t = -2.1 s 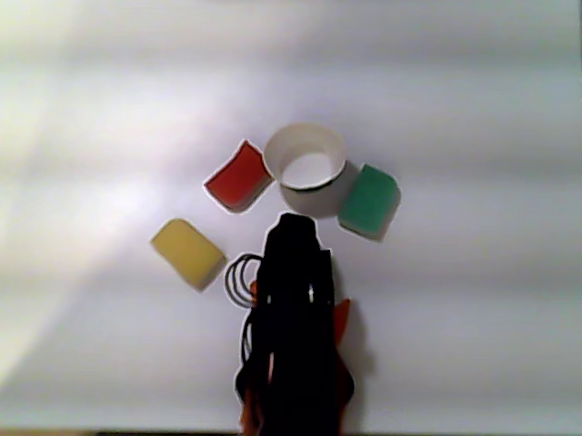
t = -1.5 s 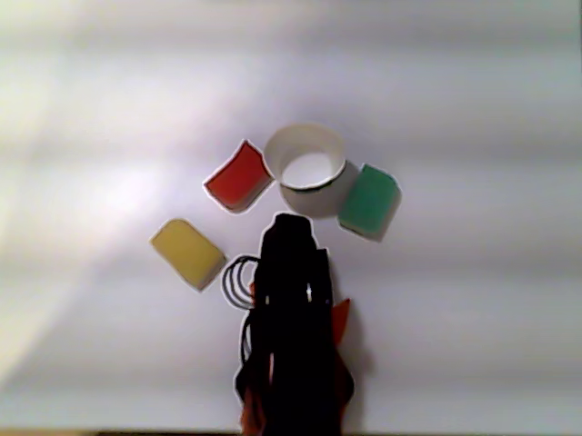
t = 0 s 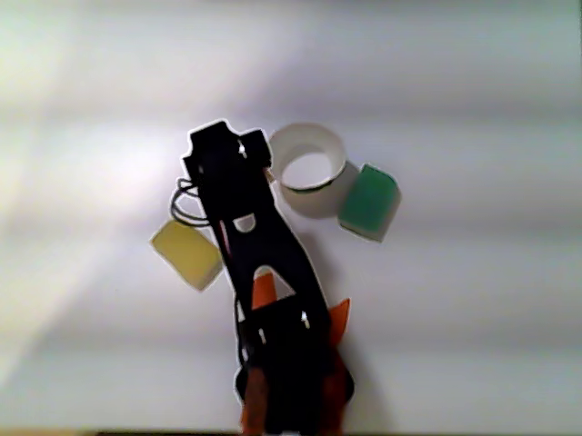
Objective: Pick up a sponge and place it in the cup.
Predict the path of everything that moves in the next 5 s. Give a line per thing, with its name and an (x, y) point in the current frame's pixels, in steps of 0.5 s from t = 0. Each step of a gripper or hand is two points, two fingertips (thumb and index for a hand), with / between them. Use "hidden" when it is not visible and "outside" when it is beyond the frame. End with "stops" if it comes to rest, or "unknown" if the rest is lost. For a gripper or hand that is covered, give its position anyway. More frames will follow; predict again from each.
red sponge: (238, 176) hidden hidden hidden hidden hidden hidden hidden hidden (306, 158) (306, 158)
black robot gripper: (220, 173)/(239, 163) (212, 172)/(249, 153) (214, 189)/(256, 163) (216, 187)/(252, 164) (218, 177)/(249, 158) (228, 148)/(259, 134) (261, 148)/(292, 137) (283, 154)/(317, 145) (279, 153)/(317, 143) (293, 123)/(295, 113) (293, 145)/(294, 137)

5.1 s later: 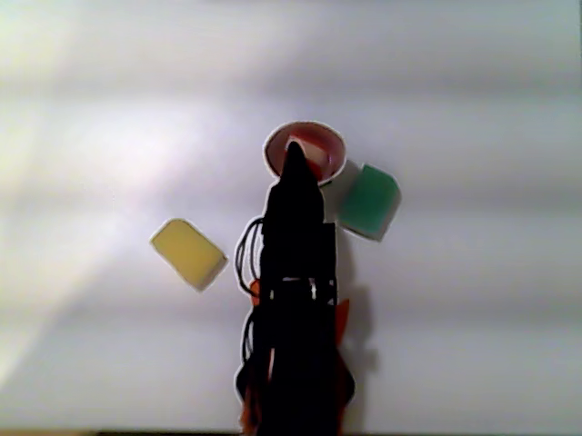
red sponge: (306, 158) (310, 161) (315, 166) (316, 178) (324, 167) stops
green and white paper cup: (305, 155) (316, 159) (332, 168) (331, 173) (331, 160) stops
black robot gripper: (293, 150)/(294, 142) (288, 157)/(288, 149) (286, 172)/(287, 165) (291, 202)/(294, 196) (294, 225)/(298, 220) stops
human hand: outside outside outside (261, 161)/(326, 142) (315, 129)/(378, 115) outside outside outside outside outside outside

